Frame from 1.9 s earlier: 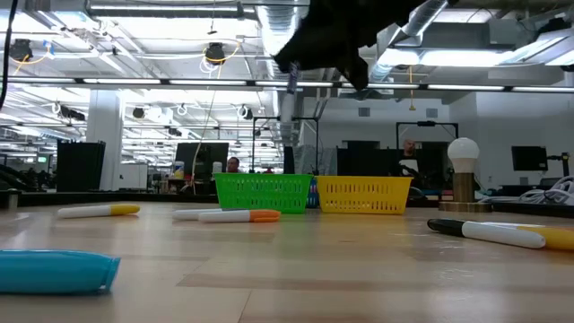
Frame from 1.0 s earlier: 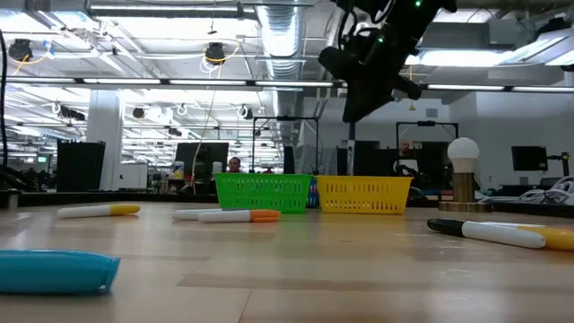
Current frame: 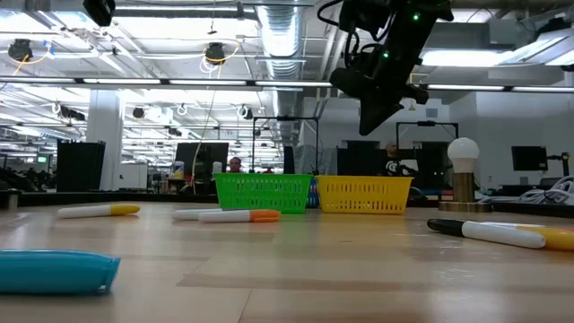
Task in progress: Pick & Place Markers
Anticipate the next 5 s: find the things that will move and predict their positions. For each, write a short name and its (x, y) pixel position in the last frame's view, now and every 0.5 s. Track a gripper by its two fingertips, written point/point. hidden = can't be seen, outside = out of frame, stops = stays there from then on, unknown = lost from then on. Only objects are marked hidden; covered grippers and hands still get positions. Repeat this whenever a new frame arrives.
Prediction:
robot's left gripper: outside outside outside (145, 52)/(138, 31) (136, 42)/(126, 18) (133, 41)/(123, 16) (134, 41)/(124, 15) (134, 39)/(124, 13) (135, 38)/(124, 12) (135, 40)/(124, 14) (137, 55)/(128, 30)
robot's right gripper: (362, 135)/(363, 135) (362, 135)/(362, 135) (345, 120)/(346, 120) (332, 84)/(332, 84) (437, 125)/(441, 127) (569, 124)/outside outside outside outside outside outside

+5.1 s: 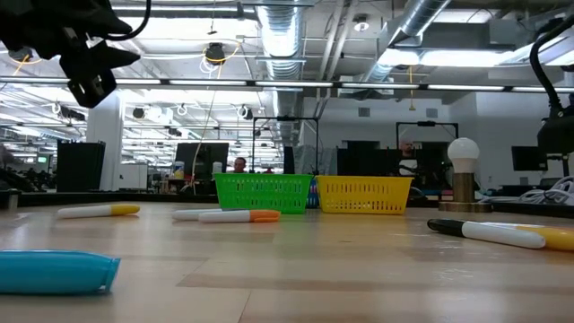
pink-capped marker: hidden hidden (536, 198) (465, 146) (375, 80) (286, 14) (268, 6) (267, 8) (267, 11) (268, 17) (268, 33)
robot's left gripper: (138, 58)/(129, 33) (139, 57)/(129, 32) (139, 57)/(129, 32) (141, 54)/(131, 29) (170, 3)/outside (206, 10)/outside (258, 6)/outside (273, 17)/outside (271, 7)/outside (270, 4)/outside (271, 11)/(270, 5)
robot's right gripper: outside outside (555, 213)/(563, 215) (402, 140)/(407, 143) (273, 0)/(275, 6) outside/(265, 1) (262, 2)/(263, 9) (262, 5)/(263, 11) (261, 4)/(263, 11) outside/(264, 14) (278, 48)/(289, 77)

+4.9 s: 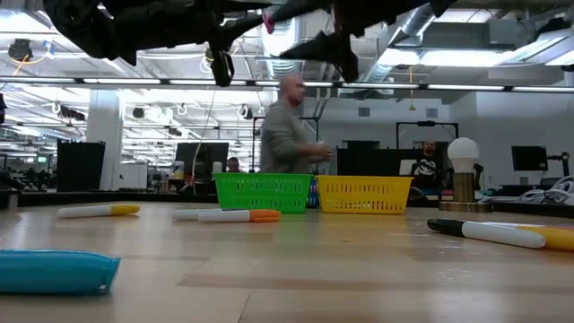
pink-capped marker: (268, 22) (266, 80) (250, 119) (248, 124) hidden hidden hidden hidden hidden hidden hidden
robot's left gripper: (271, 9)/(270, 4) (271, 63)/(272, 59) (257, 101)/(260, 99) (255, 107)/(258, 104) (251, 116)/(258, 109) (250, 123)/(254, 113) (202, 112)/(197, 101) (176, 91)/(167, 76) (141, 86)/(127, 64) (131, 98)/(116, 76) (131, 98)/(116, 76)
robot's right gripper: (269, 28)/(279, 58) (321, 110)/(337, 130) (328, 118)/(342, 133) (328, 118)/(342, 133) (328, 118)/(342, 133) (344, 122)/(357, 137) (396, 118)/(407, 135) (411, 92)/(430, 114) (428, 175)/(453, 194) (413, 170)/(436, 182) outside

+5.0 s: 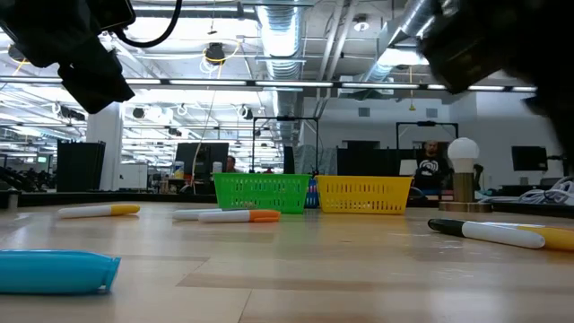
pink-capped marker: hidden hidden hidden hidden hidden hidden (572, 249) hidden (495, 109) hidden hidden
robot's left gripper: (131, 98)/(116, 76) (135, 98)/(121, 77) (135, 98)/(121, 77) (135, 99)/(121, 77) (136, 97)/(122, 76) (136, 97)/(122, 75) (136, 96)/(122, 74) (139, 93)/(126, 70) (178, 6)/outside outside outside
robot's right gripper: outside outside outside outside outside outside outside outside (405, 98)/(402, 102) outside outside

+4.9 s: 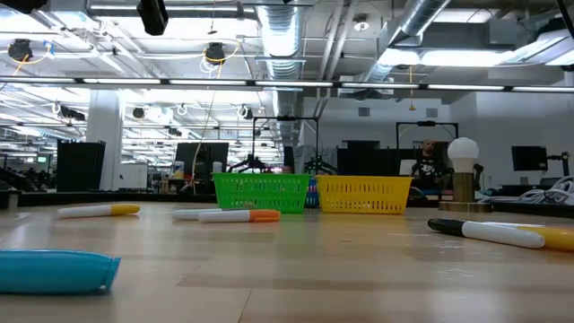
pink-capped marker: hidden hidden hidden hidden hidden (241, 84) (262, 134) (268, 140) hidden hidden hidden
robot's left gripper: outside outside outside outside outside (248, 87)/(251, 83) (275, 120)/(277, 117) (277, 120)/(280, 117) (283, 122)/(288, 114) (278, 115)/(281, 104) (183, 101)/(186, 88)
robot's right gripper: outside outside outside outside (220, 28)/(244, 52) (302, 136)/(314, 135) (340, 157)/(339, 151) (350, 162)/(349, 158) (338, 161)/(339, 157) (329, 159)/(331, 155) (298, 150)/(306, 149)

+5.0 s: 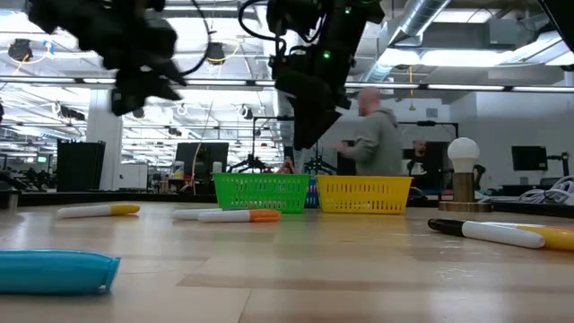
yellow-capped marker: (99, 211) (99, 211) (99, 211) (99, 211) (96, 210) (96, 209) (115, 179) (158, 96) (192, 29) hidden (208, 10)
robot's left gripper: (183, 101)/(186, 88) (106, 163)/(113, 159) (123, 172)/(130, 166) (114, 196)/(121, 193) (116, 214)/(124, 212) (123, 219)/(127, 218) (146, 183)/(149, 181) (194, 71)/(196, 66) (211, 25)/(212, 19) (223, 15)/(223, 9) (228, 8)/(228, 2)
robot's right gripper: (298, 150)/(306, 149) (254, 125)/(270, 132) (240, 109)/(256, 119) (239, 110)/(257, 120) (240, 110)/(257, 120) (240, 110)/(257, 120) (240, 110)/(257, 120) (221, 93)/(238, 106) (198, 63)/(211, 79) (185, 38)/(193, 55) (172, 8)/(178, 27)

